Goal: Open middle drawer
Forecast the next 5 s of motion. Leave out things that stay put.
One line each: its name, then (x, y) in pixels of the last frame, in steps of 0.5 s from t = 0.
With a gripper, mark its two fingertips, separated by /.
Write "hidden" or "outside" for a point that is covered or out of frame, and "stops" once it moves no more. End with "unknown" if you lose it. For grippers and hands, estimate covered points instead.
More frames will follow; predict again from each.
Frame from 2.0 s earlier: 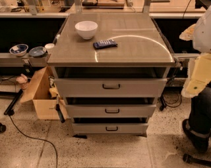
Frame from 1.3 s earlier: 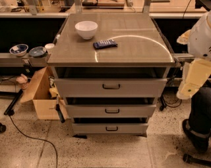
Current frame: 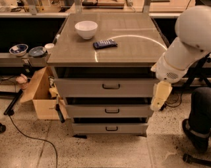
robot gripper: (152, 69)/(154, 109) (152, 78)/(154, 115) (152, 83)/(154, 119) (152, 89)/(152, 126) (152, 95)/(151, 133) (152, 99)/(150, 138) (151, 100)/(151, 139) (143, 104)/(149, 140) (136, 104)/(142, 137) (134, 102)/(138, 137) (136, 103)/(140, 138)

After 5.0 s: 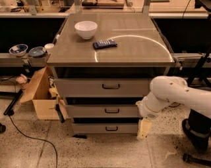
robot gripper: (136, 103)/(140, 138) (138, 105)/(141, 141) (137, 107)/(140, 142) (132, 108)/(135, 143) (125, 107)/(127, 140) (121, 104)/(121, 137) (120, 102)/(120, 134) (121, 101)/(120, 132) (120, 101)/(121, 130) (118, 102)/(118, 131) (117, 103)/(118, 131)

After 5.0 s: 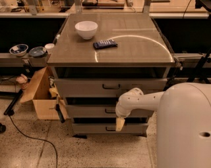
grey drawer with black handle: (111, 108) (111, 109) (111, 110) (111, 111) (111, 111) (111, 112) (111, 113) (111, 114) (111, 116) stops
robot gripper: (117, 103)/(118, 131) (117, 107)/(117, 126) (118, 114)/(118, 120) (118, 115)/(118, 121) (118, 115)/(118, 121) (118, 117)/(118, 123) (119, 119)/(118, 126) (119, 121)/(119, 128) (121, 123)/(121, 128) stops

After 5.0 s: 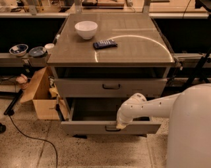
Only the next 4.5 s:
robot gripper: (119, 124)/(119, 128) (119, 124)/(119, 128) (120, 126)/(120, 129) (120, 128)/(121, 132) (121, 130)/(121, 134) (122, 133)/(123, 137) (131, 145)/(131, 149) (133, 147)/(133, 151) (134, 144)/(134, 154) (135, 131)/(135, 164)

